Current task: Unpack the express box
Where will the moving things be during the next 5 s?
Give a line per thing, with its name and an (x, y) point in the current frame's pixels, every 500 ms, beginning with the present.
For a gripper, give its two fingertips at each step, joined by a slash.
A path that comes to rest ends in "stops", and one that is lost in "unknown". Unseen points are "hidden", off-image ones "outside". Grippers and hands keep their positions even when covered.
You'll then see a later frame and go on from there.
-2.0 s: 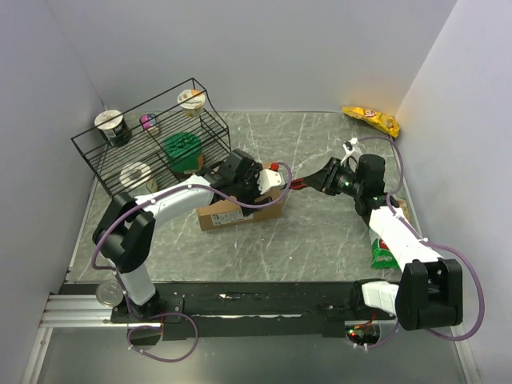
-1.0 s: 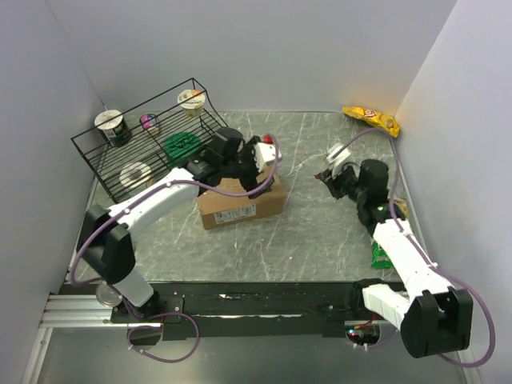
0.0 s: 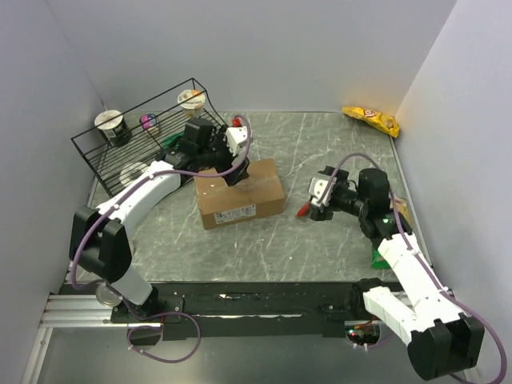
brown cardboard box: (240, 194) (240, 194) (240, 194) (238, 195) (238, 201) (238, 209) (238, 211) (239, 210) (242, 202) (240, 199) (239, 196)
left gripper: (230, 185)/(247, 174) (229, 188)/(247, 177) (227, 192)/(246, 181) (224, 193)/(243, 185) (225, 192)/(243, 184) (227, 191)/(243, 182) (223, 199)/(240, 187) (223, 223)/(245, 209) (225, 215)/(246, 200) (219, 206)/(241, 191) (213, 198)/(236, 181)
right gripper: (319, 171)/(313, 216) (295, 175)/(295, 211) (269, 180)/(276, 206) (266, 181)/(273, 207) (267, 183)/(273, 209) (267, 185)/(273, 212) (267, 186)/(273, 213) (267, 185)/(273, 212) (269, 181)/(275, 209) stops

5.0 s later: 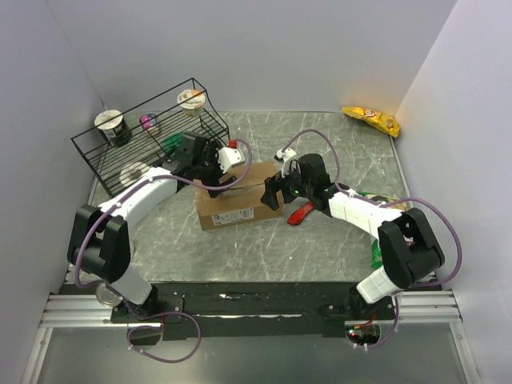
brown cardboard box: (238, 196) (238, 196) (238, 195) (236, 195) (236, 197) (236, 200) (241, 189) (247, 176) stops
red utility knife: (306, 210) (306, 210) (306, 210) (306, 210) (306, 210) (306, 210) (306, 210) (306, 210) (306, 210) (309, 208) (324, 200)
left gripper: (213, 197)/(235, 180) (222, 197)/(238, 187) (220, 193)/(234, 187) (214, 188)/(229, 182) (194, 203)/(213, 194) (178, 227)/(197, 215) (205, 214)/(221, 203) (227, 191)/(244, 179) (214, 188)/(229, 174) (209, 189)/(222, 175) (214, 192)/(231, 177)
right gripper: (268, 181)/(273, 209) (268, 181)/(273, 209) (267, 180)/(272, 208) (266, 179)/(270, 207) (274, 184)/(280, 210) (285, 193)/(292, 217) (295, 172)/(302, 195) (303, 157)/(312, 176) (298, 204)/(318, 203) (293, 217)/(311, 216) (313, 209)/(327, 207)

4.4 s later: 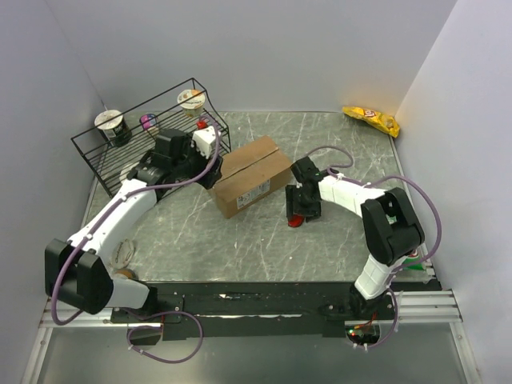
red utility knife: (306, 210) (321, 202) (306, 184) (285, 182) (284, 194) (292, 168) (287, 161) (281, 155) (281, 158) (281, 160) (280, 162)
left gripper: (208, 189)/(221, 174) (213, 191)/(229, 177) (241, 188)/(254, 163) (264, 186)/(270, 161) (270, 191)/(275, 179) (280, 174)/(280, 166) (275, 171)/(274, 163) (270, 170)/(268, 162) (270, 173)/(269, 164) (270, 176)/(269, 164) (270, 178)/(270, 164)
right gripper: (290, 218)/(308, 218) (309, 210)/(324, 209) (305, 197)/(314, 199) (292, 195)/(298, 200) (291, 202)/(298, 206) (314, 172)/(304, 201) (310, 160)/(297, 186) (304, 149)/(289, 172) (287, 152)/(278, 175) (280, 156)/(276, 172) (275, 160)/(274, 168)

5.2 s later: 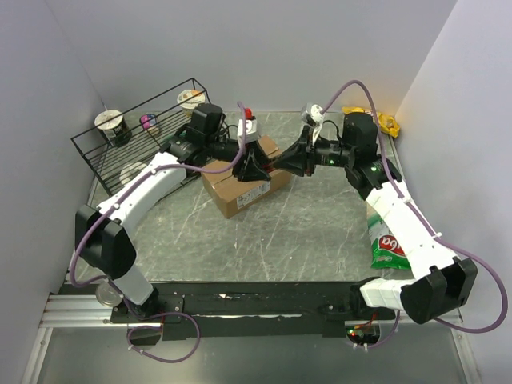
brown cardboard box: (247, 176) (247, 176) (247, 176) (250, 183) (253, 190) (252, 194) (257, 188) (260, 184) (260, 184) (260, 184) (257, 188)
red utility knife: (279, 163) (310, 161) (314, 168) (308, 170) (302, 172) (292, 170) (307, 142) (329, 126) (330, 180) (325, 192) (313, 183)
left gripper: (270, 179)/(270, 164) (236, 178)/(245, 165) (225, 178)/(235, 165) (215, 196)/(228, 186) (204, 214)/(220, 208) (203, 229)/(222, 226) (227, 200)/(248, 198) (240, 177)/(263, 177) (212, 179)/(227, 173) (221, 176)/(232, 172) (211, 190)/(226, 190)
right gripper: (273, 162)/(274, 166) (306, 159)/(309, 166) (311, 165)/(315, 172) (304, 168)/(308, 175) (297, 170)/(302, 178) (285, 168)/(291, 176) (301, 139)/(306, 147) (326, 123)/(329, 131) (327, 176)/(331, 184) (323, 189)/(327, 197) (309, 178)/(314, 185)

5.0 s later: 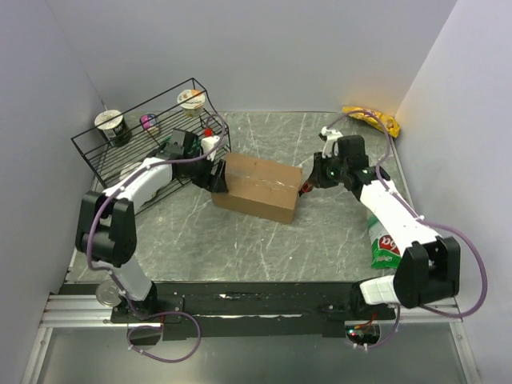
brown cardboard box: (257, 188) (251, 190) (251, 190) (251, 191) (253, 188) (254, 187) (254, 186) (254, 188) (255, 194) (253, 201) (251, 202)
red utility knife: (312, 183) (325, 172) (328, 166) (327, 168) (325, 176) (323, 180) (323, 181) (322, 183) (320, 180) (316, 179) (314, 184)
left gripper: (211, 190)/(226, 191) (210, 176)/(228, 169) (244, 186)/(259, 188) (255, 195)/(270, 202) (259, 199)/(274, 202) (252, 188)/(267, 189) (249, 189)/(262, 193) (248, 191)/(262, 197) (252, 193)/(262, 199) (257, 195)/(261, 198) (256, 194)/(260, 197)
right gripper: (309, 178)/(314, 186) (322, 169)/(326, 176) (332, 162)/(334, 168) (334, 163)/(336, 169) (332, 170)/(333, 176) (330, 174)/(332, 180) (329, 176)/(331, 181) (328, 177)/(329, 183) (326, 175)/(328, 180) (324, 175)/(325, 180) (322, 181)/(323, 186)

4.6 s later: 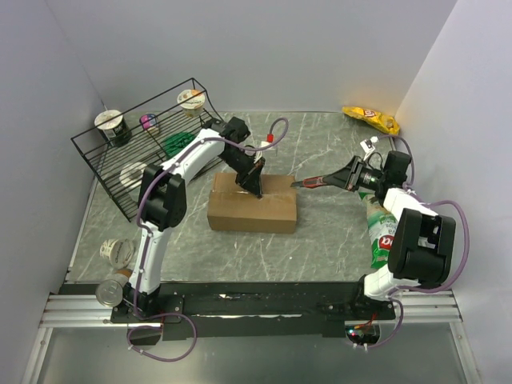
red utility knife: (315, 182) (313, 185) (312, 188) (313, 190) (315, 193) (306, 198) (302, 197) (301, 195) (300, 193) (301, 190) (301, 188)
left gripper: (257, 194)/(261, 198) (256, 194)/(260, 197) (255, 194)/(259, 196) (256, 191)/(260, 193) (257, 187)/(261, 189) (250, 177)/(256, 179) (239, 182)/(250, 186) (240, 190)/(251, 197) (247, 201)/(253, 205) (249, 200)/(254, 202) (249, 191)/(253, 194)
right gripper: (322, 178)/(324, 183) (322, 182)/(323, 187) (321, 186)/(322, 191) (321, 188)/(322, 193) (322, 189)/(323, 194) (314, 194)/(315, 199) (309, 191)/(311, 196) (308, 188)/(310, 193) (308, 185)/(310, 191) stops

